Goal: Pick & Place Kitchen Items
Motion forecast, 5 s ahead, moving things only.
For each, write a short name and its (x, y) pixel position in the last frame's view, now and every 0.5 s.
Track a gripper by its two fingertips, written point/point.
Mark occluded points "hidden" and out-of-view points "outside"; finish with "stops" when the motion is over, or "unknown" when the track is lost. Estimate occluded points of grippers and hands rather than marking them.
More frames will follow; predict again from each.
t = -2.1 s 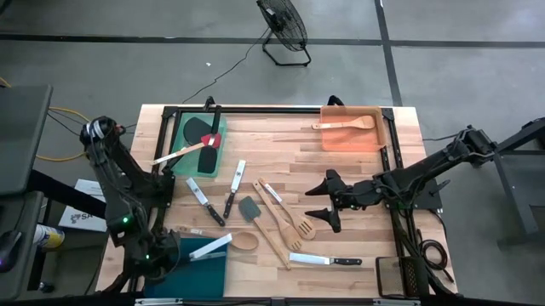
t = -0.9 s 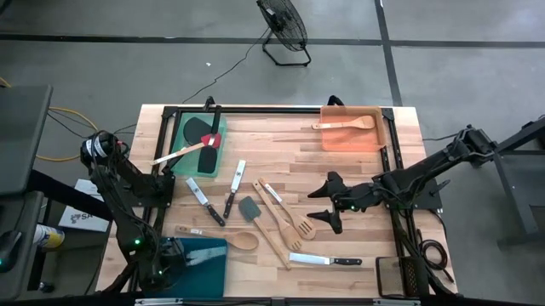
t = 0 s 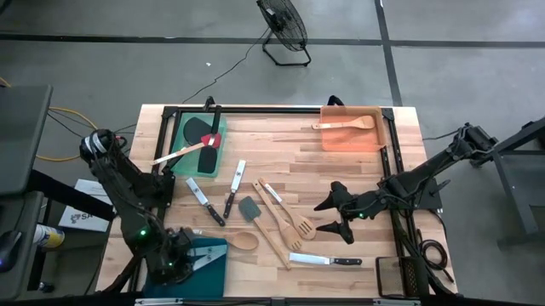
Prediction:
broad knife with black handle: (325, 259) (325, 259) (325, 259) (325, 259) (325, 259) (325, 259) (325, 261) (326, 255) (328, 242) (330, 230) (329, 216)
robot's left gripper: (187, 259)/(192, 268) (213, 242)/(215, 252) (234, 216)/(237, 227) (246, 202)/(250, 213) (246, 201)/(250, 211) (246, 201)/(250, 212) (246, 201)/(250, 211) (246, 202)/(249, 212) (246, 202)/(249, 212) (248, 201)/(252, 212) (265, 203)/(268, 213)
robot's right gripper: (316, 228)/(314, 211) (317, 230)/(315, 213) (328, 244)/(325, 227) (353, 261)/(350, 245) (350, 261)/(348, 242) (348, 267)/(348, 249) (346, 264)/(346, 251) (348, 261)/(347, 256) (355, 253)/(355, 248) (348, 234)/(348, 229) (341, 212)/(342, 207)

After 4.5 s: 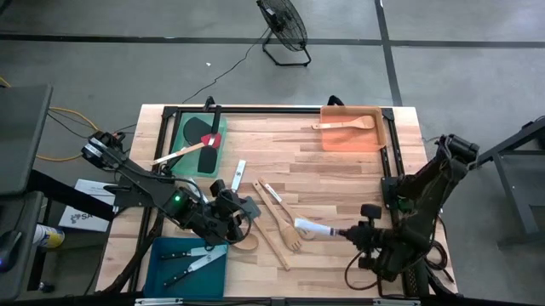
broad knife with black handle: (330, 230) (329, 216) (328, 202) (313, 199) (301, 196) (295, 192) (293, 196) (287, 200) (273, 207) (250, 225) (224, 245)
robot's left gripper: (248, 201)/(252, 212) (265, 203)/(268, 213) (293, 200)/(294, 211) (297, 201)/(297, 213) (295, 197)/(296, 209) (295, 196)/(296, 208) (295, 203)/(295, 208) (294, 204)/(294, 209) (273, 205)/(273, 210) (235, 229)/(234, 234) (198, 253)/(197, 258)
robot's right gripper: (348, 234)/(348, 229) (341, 212)/(342, 207) (330, 211)/(332, 207) (311, 206)/(311, 201) (296, 204)/(296, 198) (290, 201)/(290, 196) (287, 204)/(287, 198) (288, 209)/(287, 194) (294, 217)/(295, 198) stops

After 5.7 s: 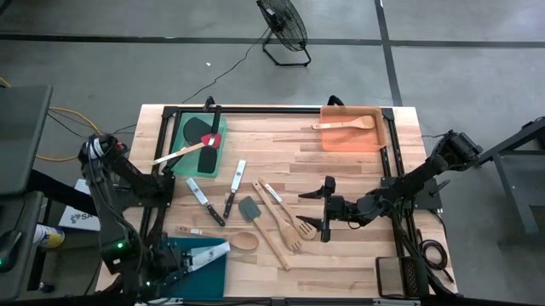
robot's left gripper: (170, 269)/(169, 275) (166, 275)/(166, 280) (157, 276)/(157, 281) (156, 277)/(156, 283) (157, 277)/(158, 285) (172, 268)/(174, 277) (203, 232)/(204, 238) (220, 198)/(222, 202) (230, 200)/(233, 205) (234, 204)/(236, 209) (234, 204)/(236, 209)
robot's right gripper: (296, 217)/(298, 198) (296, 217)/(298, 198) (296, 217)/(298, 198) (296, 217)/(298, 198) (296, 217)/(298, 199) (296, 210)/(299, 193) (290, 199)/(295, 184) (288, 199)/(294, 185) (288, 205)/(294, 194) (278, 199)/(284, 188) (282, 197)/(289, 185)

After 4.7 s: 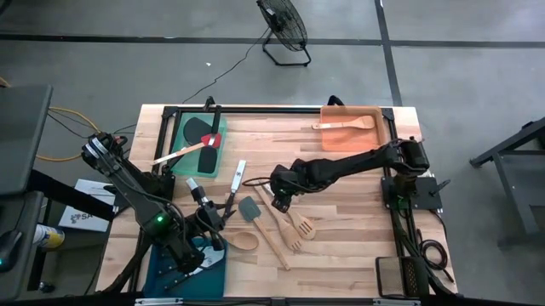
wooden fork with label: (288, 209) (288, 209) (288, 209) (288, 209) (289, 208) (294, 204) (302, 196) (317, 173) (324, 152) (337, 132) (346, 124)
robot's right gripper: (278, 195)/(285, 183) (284, 202)/(291, 190) (285, 210)/(293, 199) (287, 214)/(293, 204) (288, 213)/(293, 205) (291, 209)/(293, 206) (301, 200)/(303, 197) (318, 173)/(319, 169) (323, 150)/(324, 146) (335, 132)/(336, 129) (344, 123)/(346, 120)

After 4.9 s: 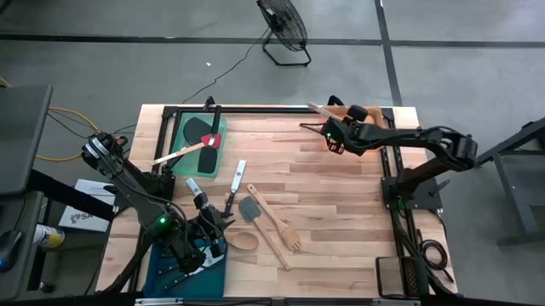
robot's left gripper: (234, 215)/(236, 220) (234, 214)/(236, 219) (234, 214)/(236, 220) (234, 215)/(236, 220) (234, 215)/(236, 220) (235, 213)/(237, 218) (238, 201)/(241, 205) (224, 205)/(224, 210) (210, 207)/(207, 217) (209, 202)/(203, 214) (214, 200)/(208, 212)
robot's right gripper: (342, 125)/(344, 122) (346, 126)/(347, 123) (352, 127)/(354, 123) (354, 129)/(356, 125) (351, 130)/(357, 122) (338, 137)/(345, 129) (322, 161)/(326, 154) (323, 189)/(324, 180) (325, 198)/(326, 188) (326, 202)/(327, 193) (326, 203)/(327, 193)

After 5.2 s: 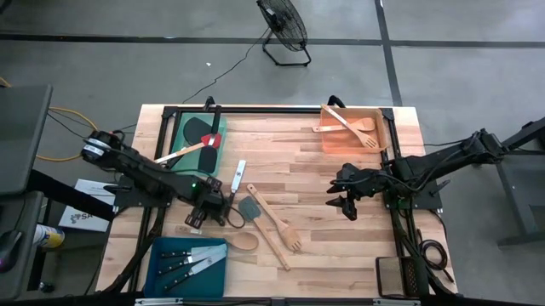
wide metal icing spatula: (206, 202) (204, 205) (208, 205) (209, 216) (197, 240) (186, 259) (183, 266) (178, 270) (181, 268) stops
robot's left gripper: (213, 202)/(207, 213) (211, 207)/(210, 210) (218, 205)/(217, 208) (222, 207)/(222, 210) (210, 230)/(211, 233) (200, 247)/(201, 250) (198, 254)/(199, 257) (194, 260)/(195, 263) (197, 258)/(198, 261) stops

